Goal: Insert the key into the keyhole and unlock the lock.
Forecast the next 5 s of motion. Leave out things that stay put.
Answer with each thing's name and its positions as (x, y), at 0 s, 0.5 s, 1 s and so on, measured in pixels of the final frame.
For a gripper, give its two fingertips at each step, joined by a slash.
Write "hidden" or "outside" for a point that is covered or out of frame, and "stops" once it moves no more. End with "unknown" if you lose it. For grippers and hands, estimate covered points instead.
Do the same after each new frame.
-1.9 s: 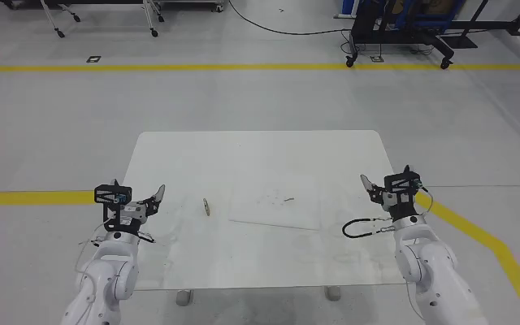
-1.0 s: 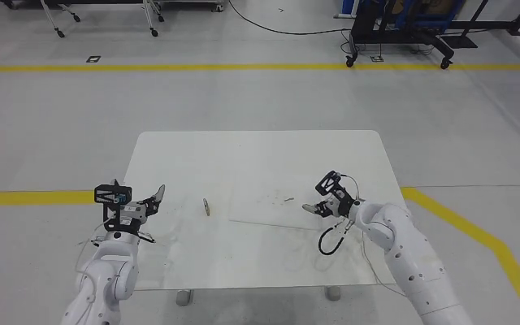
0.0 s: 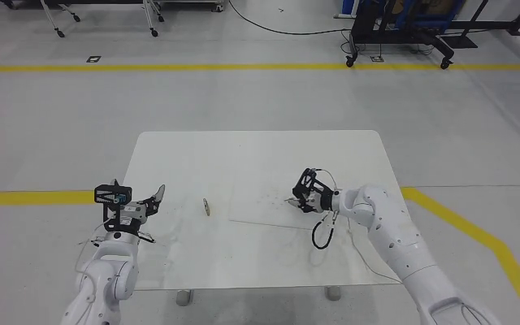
small metal key: (289, 200) (288, 200) (289, 198) (294, 191) (298, 184) (304, 183) stops
robot's left gripper: (117, 181)/(170, 187) (117, 181)/(170, 187) (117, 181)/(170, 187) (117, 181)/(170, 187) (117, 181)/(170, 187) (116, 181)/(169, 186) (176, 200)/(216, 222) (181, 202)/(221, 218) (203, 206)/(208, 209) (204, 208)/(205, 208) (183, 199)/(219, 216)
robot's right gripper: (288, 204)/(294, 193) (288, 204)/(290, 199) (286, 206)/(290, 198) (286, 200)/(286, 199) (300, 184)/(300, 183) (306, 182)/(307, 182) stops

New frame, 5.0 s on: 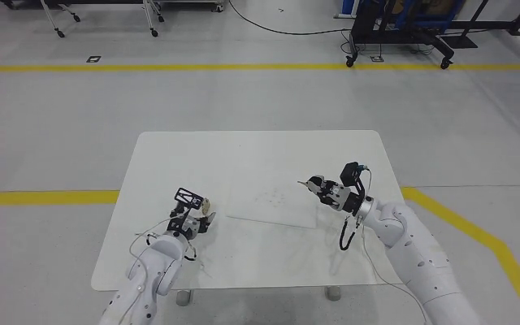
small metal key: (304, 183) (304, 183) (304, 183) (304, 183) (297, 176) (292, 171) (290, 171) (290, 171) (291, 171) (291, 170) (296, 167)
brass padlock: (206, 207) (206, 207) (202, 204) (200, 195) (213, 199) (215, 195) (210, 191) (208, 196) stops
robot's left gripper: (183, 199)/(219, 216) (190, 199)/(217, 212) (202, 202)/(203, 203) (199, 194)/(199, 194) (214, 204)/(214, 204) (211, 194)/(212, 193) (208, 191)/(209, 191) (208, 195)/(209, 195) (203, 194)/(218, 199) (211, 194)/(215, 195) (214, 195)/(214, 195)
robot's right gripper: (306, 182)/(307, 182) (306, 182)/(307, 182) (306, 182)/(307, 182) (306, 182)/(307, 182) (298, 172)/(299, 172) (296, 171)/(296, 170) (293, 170)/(293, 170) (293, 169)/(294, 169) (295, 169)/(295, 169) (294, 170)/(295, 169) (300, 165)/(301, 165)

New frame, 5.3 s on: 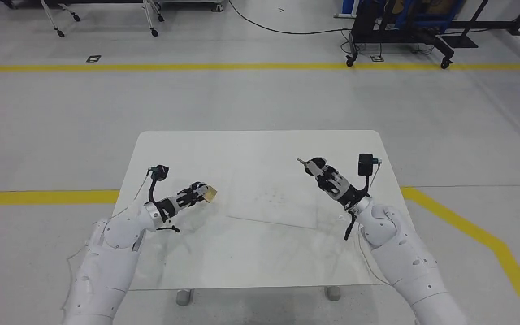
small metal key: (302, 162) (298, 145) (295, 127) (278, 132) (258, 142) (237, 153) (233, 154) (228, 156) (227, 158) (238, 142) (232, 142)
brass padlock: (207, 193) (206, 178) (211, 161) (212, 156) (211, 154) (210, 152) (212, 152) (213, 152) (213, 152) (218, 161) (220, 164)
robot's left gripper: (208, 187)/(208, 187) (210, 179)/(209, 178) (214, 152)/(214, 151) (213, 149)/(212, 149) (207, 145)/(206, 144) (209, 146)/(209, 146) (212, 147)/(212, 146) (211, 146)/(210, 145) (212, 148)/(212, 147) (216, 153)/(215, 153) (222, 162)/(222, 161)
robot's right gripper: (307, 162)/(307, 162) (306, 147)/(306, 147) (300, 124)/(300, 124) (288, 116)/(288, 117) (255, 133)/(255, 133) (242, 152)/(242, 152) (232, 155)/(232, 155) (233, 155)/(233, 155) (230, 159)/(230, 159) (246, 138)/(246, 138) (233, 143)/(233, 143)

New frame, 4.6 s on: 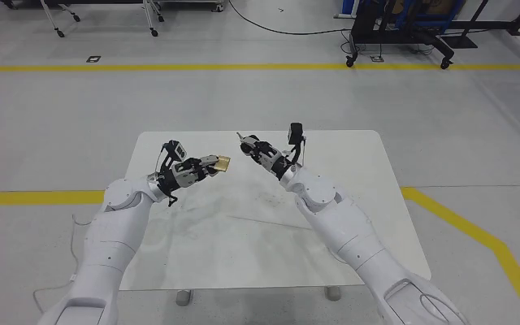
small metal key: (240, 137) (230, 143) (229, 144) (235, 143) (234, 157) (226, 170) (225, 171) (224, 171) (225, 169) (225, 166) (219, 164)
robot's right gripper: (244, 138)/(244, 139) (232, 144)/(232, 144) (227, 151)/(227, 151) (241, 144)/(241, 144) (237, 153)/(237, 154) (229, 174)/(229, 174) (229, 169)/(230, 170) (226, 171)/(226, 171) (226, 167)/(226, 168) (225, 161)/(228, 166) (224, 154)/(236, 175)

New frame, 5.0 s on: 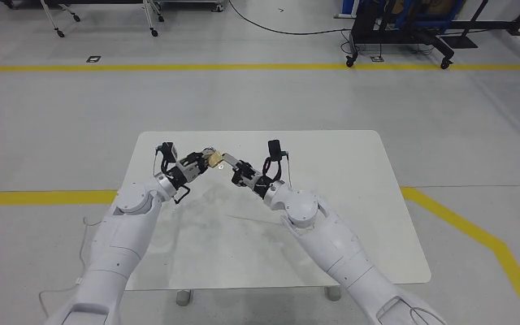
small metal key: (219, 164) (220, 156) (221, 159) (222, 161) (223, 162) (224, 161) (225, 161) (227, 162) (233, 165) (244, 169) (255, 172)
brass padlock: (213, 158) (213, 149) (214, 152) (215, 154) (216, 154) (217, 154) (218, 154) (219, 155) (225, 159) (236, 163) (247, 167)
robot's left gripper: (216, 149)/(216, 149) (215, 140)/(215, 140) (216, 143)/(216, 143) (218, 146)/(218, 145) (218, 146)/(218, 146) (217, 146)/(217, 145) (218, 146)/(218, 146) (218, 147)/(218, 147) (222, 151)/(222, 151) (223, 152)/(223, 151) (224, 165)/(216, 148)
robot's right gripper: (224, 154)/(236, 175) (224, 159)/(224, 175) (222, 160)/(222, 166) (222, 162)/(222, 162) (223, 160)/(223, 160) (225, 160)/(224, 160) (225, 154)/(222, 166) (228, 153)/(229, 163) (228, 153)/(229, 162) (229, 159)/(229, 159) (242, 158)/(242, 158)

